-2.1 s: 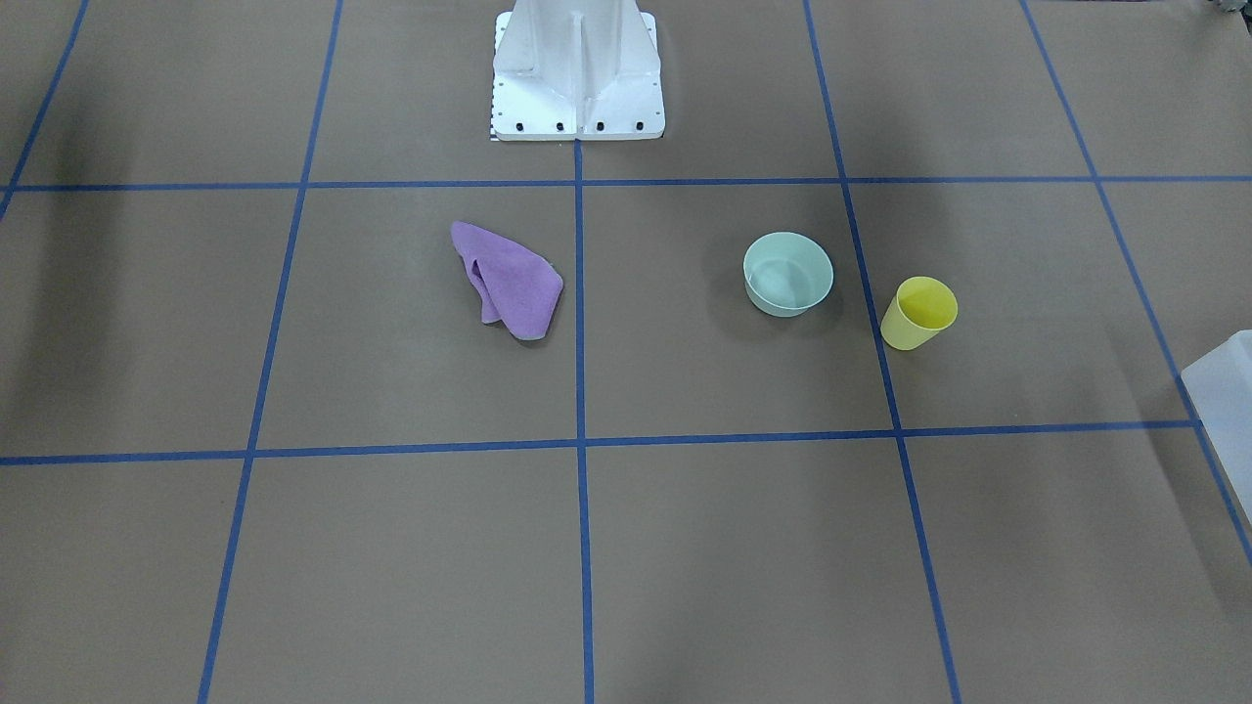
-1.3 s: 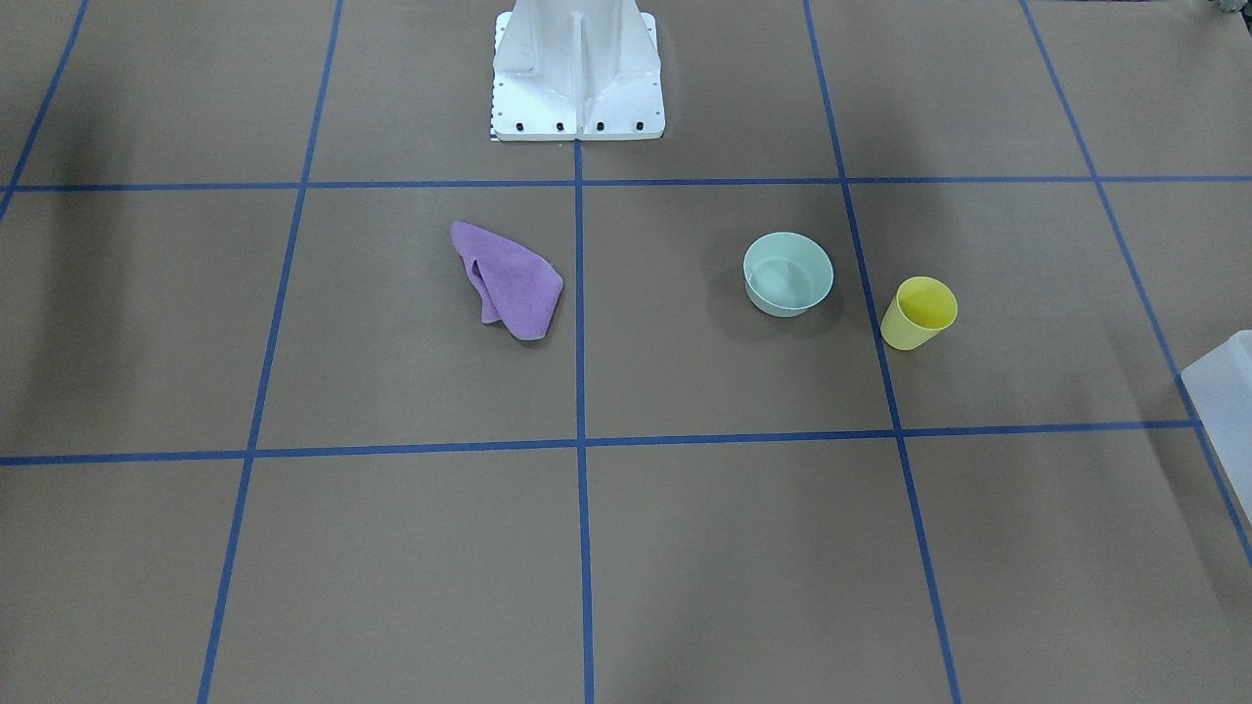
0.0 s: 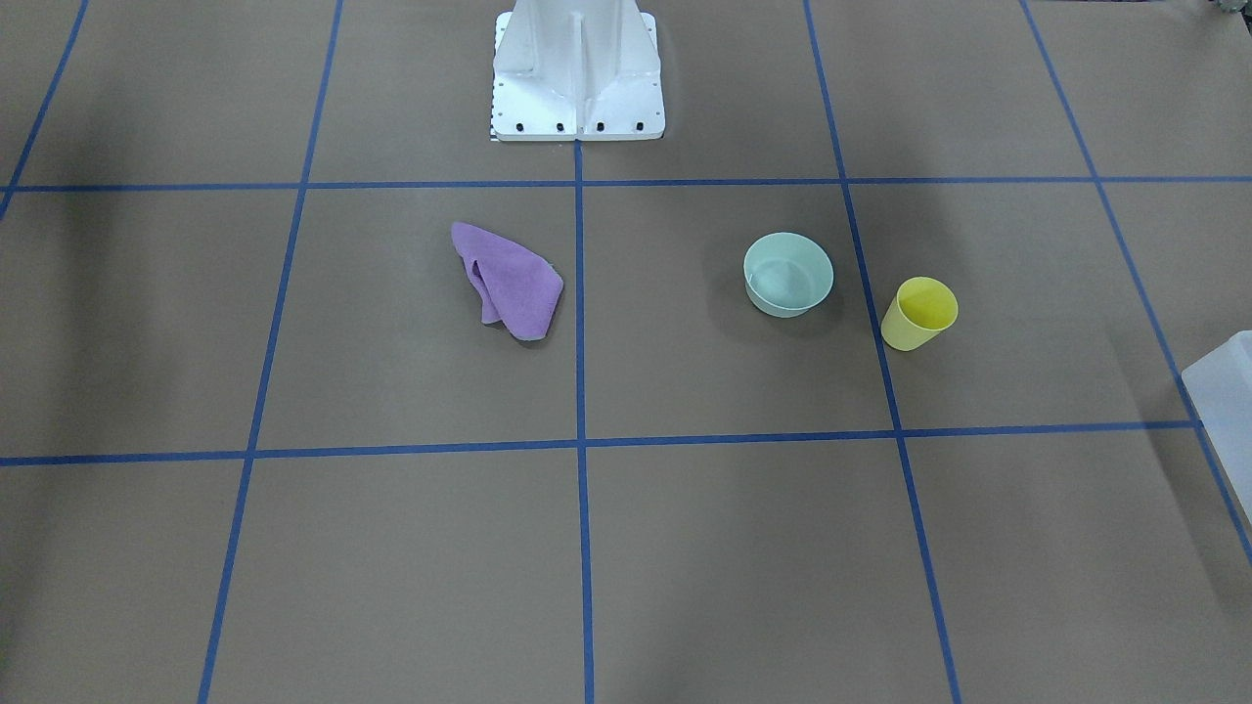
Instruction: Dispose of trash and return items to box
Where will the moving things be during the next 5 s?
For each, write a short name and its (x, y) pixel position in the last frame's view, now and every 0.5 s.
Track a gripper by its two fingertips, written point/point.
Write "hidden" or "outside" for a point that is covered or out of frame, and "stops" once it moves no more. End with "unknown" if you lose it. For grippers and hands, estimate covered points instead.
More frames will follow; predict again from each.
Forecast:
yellow cup: (917, 313) (917, 313) (917, 313) (916, 313) (915, 311) (995, 311) hidden hidden hidden hidden hidden
robot's left gripper: outside (1158, 279)/(1081, 267) (1050, 308)/(981, 299) (980, 330)/(933, 324) (938, 323)/(935, 322) (986, 316)/(984, 316) (1238, 339)/(1235, 339) outside outside outside outside
robot's right gripper: outside (44, 236)/outside (130, 253)/(36, 260) (155, 256)/(62, 263) (158, 256)/(66, 264) (166, 258)/(73, 266) (191, 262)/(99, 273) (208, 274)/(117, 285) stops

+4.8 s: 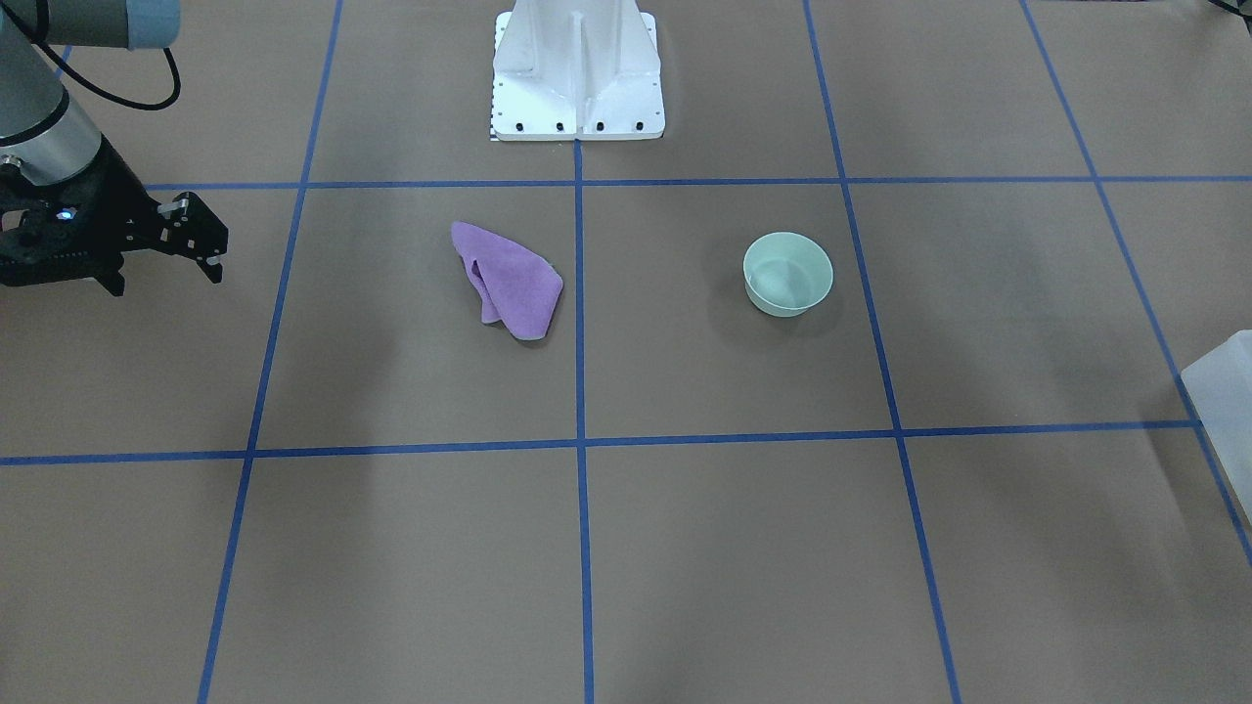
mint green bowl: (786, 274) (786, 274) (786, 274) (785, 274) (775, 272) (766, 271) (775, 271) (950, 286) (1125, 301) hidden hidden
robot's left gripper: outside outside outside (1026, 331)/(956, 326) (881, 305)/(818, 300) (830, 295)/(787, 290) (802, 288)/(800, 288) (889, 289)/(887, 289) (1140, 303)/(1138, 303) outside outside
robot's right gripper: (215, 278)/(125, 289) (215, 278)/(124, 289) (214, 282)/(124, 292) (216, 284)/(126, 294) (237, 288)/(149, 295) (240, 290)/(152, 296) (240, 291)/(152, 297) (258, 291)/(169, 299) (345, 285)/(261, 291) (433, 263)/(354, 267) (464, 253)/(387, 256)

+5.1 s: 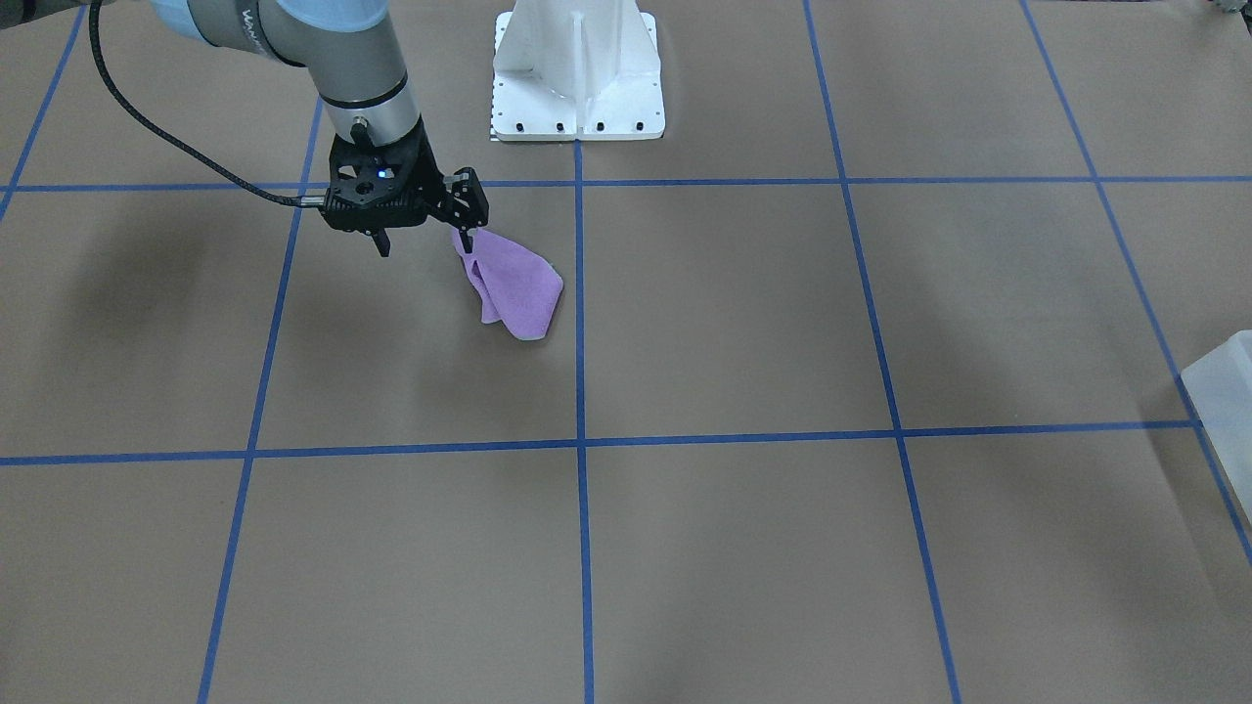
purple cloth: (511, 280) (511, 280) (511, 280) (510, 281) (502, 288) (438, 293) (265, 331) (133, 360) hidden hidden hidden
robot's right gripper: (465, 252)/(389, 255) (471, 247)/(397, 250) (487, 246)/(416, 250) (503, 262)/(441, 268) (475, 270)/(467, 271) (418, 263)/(414, 263) (262, 302)/(259, 303) outside outside outside outside

